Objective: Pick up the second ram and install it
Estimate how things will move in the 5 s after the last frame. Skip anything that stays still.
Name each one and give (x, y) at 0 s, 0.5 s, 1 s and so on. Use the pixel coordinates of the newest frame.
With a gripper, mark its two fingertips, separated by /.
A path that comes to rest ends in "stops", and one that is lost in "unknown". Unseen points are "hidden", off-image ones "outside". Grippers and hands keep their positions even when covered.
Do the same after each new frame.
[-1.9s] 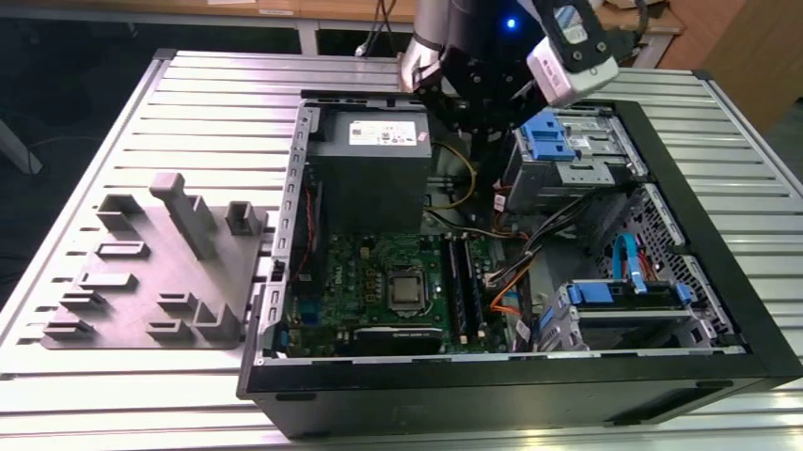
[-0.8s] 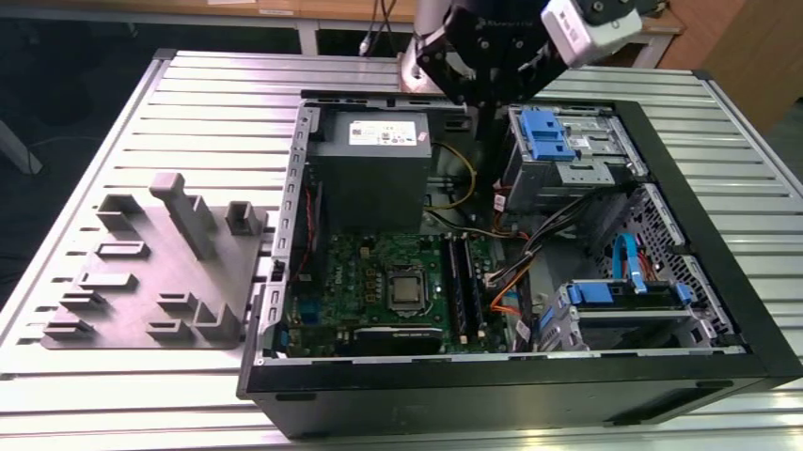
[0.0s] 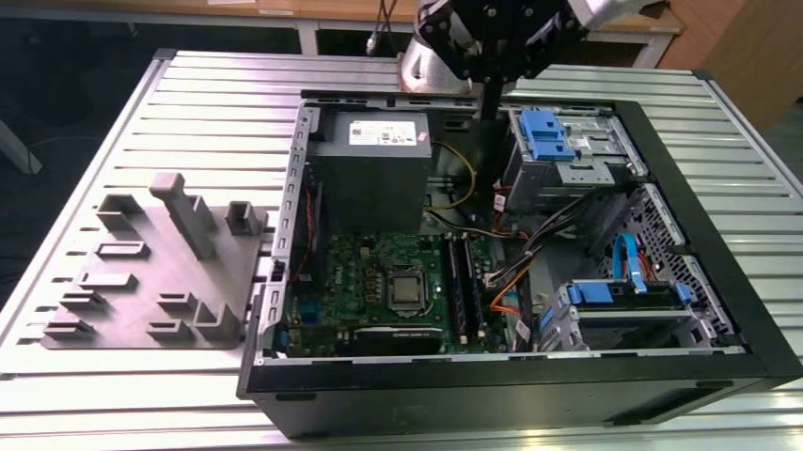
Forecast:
gripper: (482, 120)/(482, 120) (485, 108)/(485, 108) (488, 96)/(488, 96) (491, 83)/(491, 83) stops

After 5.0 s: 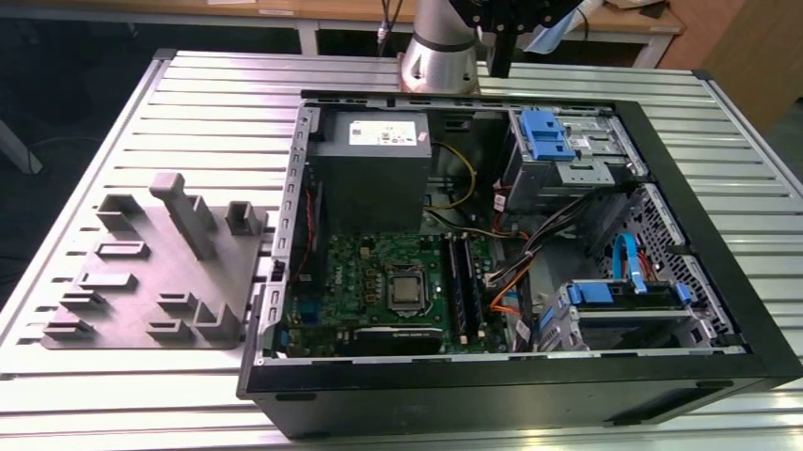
gripper: (492, 78)/(492, 78) (492, 80)/(492, 80) (491, 85)/(491, 85) (489, 92)/(489, 92) (487, 99)/(487, 99) (486, 104)/(486, 104) (485, 108)/(485, 108) (484, 112)/(484, 112) (482, 117)/(482, 117) (479, 127)/(479, 127) (477, 137)/(477, 137)

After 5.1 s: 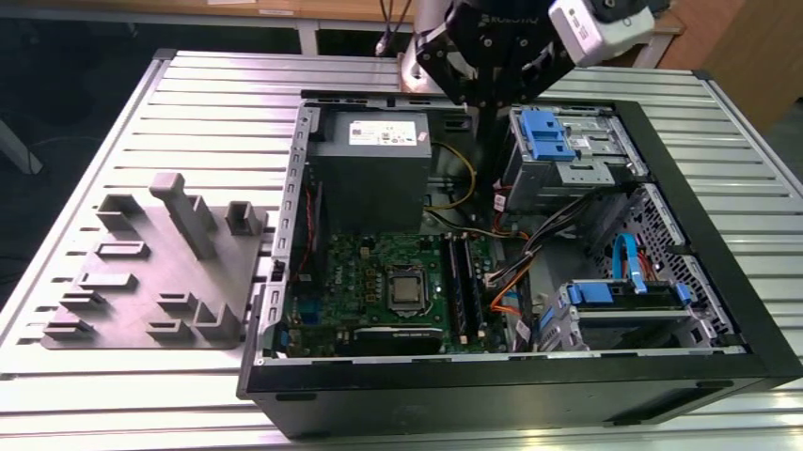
gripper: (477, 138)/(477, 138) (477, 148)/(477, 148) (477, 159)/(477, 159) (476, 170)/(476, 170) (475, 180)/(475, 180) (474, 190)/(474, 190) (474, 200)/(474, 200) (475, 210)/(475, 210) (477, 221)/(477, 221) (477, 231)/(477, 231) (476, 239)/(476, 239)

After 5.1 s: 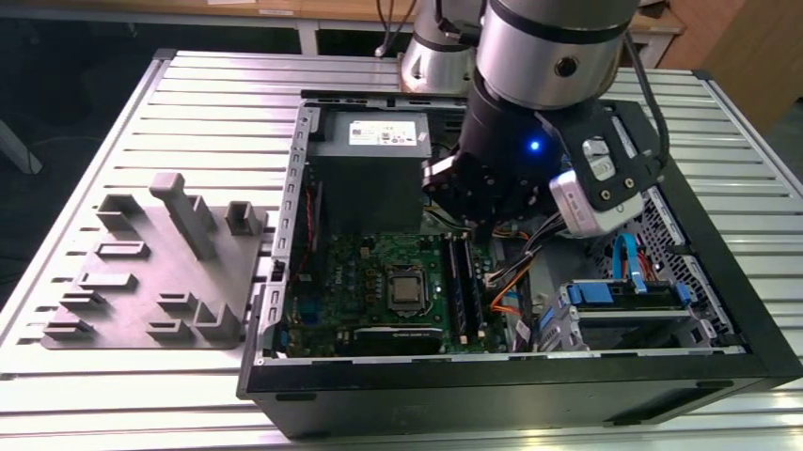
gripper: (476, 240)/(476, 240) (478, 245)/(478, 245) (479, 246)/(479, 246) (479, 246)/(479, 246) (478, 247)/(478, 247) (477, 252)/(477, 252) (477, 256)/(477, 256) (475, 262)/(475, 262) (474, 267)/(474, 267) (474, 271)/(474, 271) (473, 274)/(473, 274)

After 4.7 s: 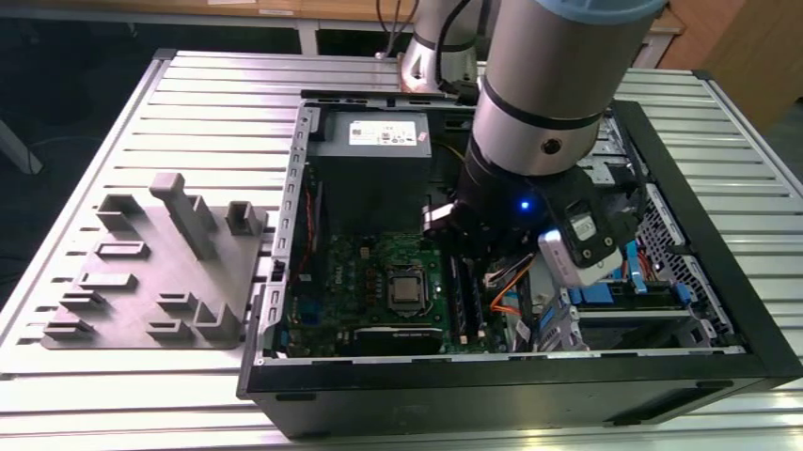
gripper: (473, 272)/(473, 272) (473, 276)/(473, 276) (472, 281)/(472, 281) (470, 285)/(470, 285) (469, 287)/(469, 287) (467, 289)/(467, 289) (464, 293)/(464, 293) (463, 296)/(463, 296) (463, 298)/(463, 298) stops

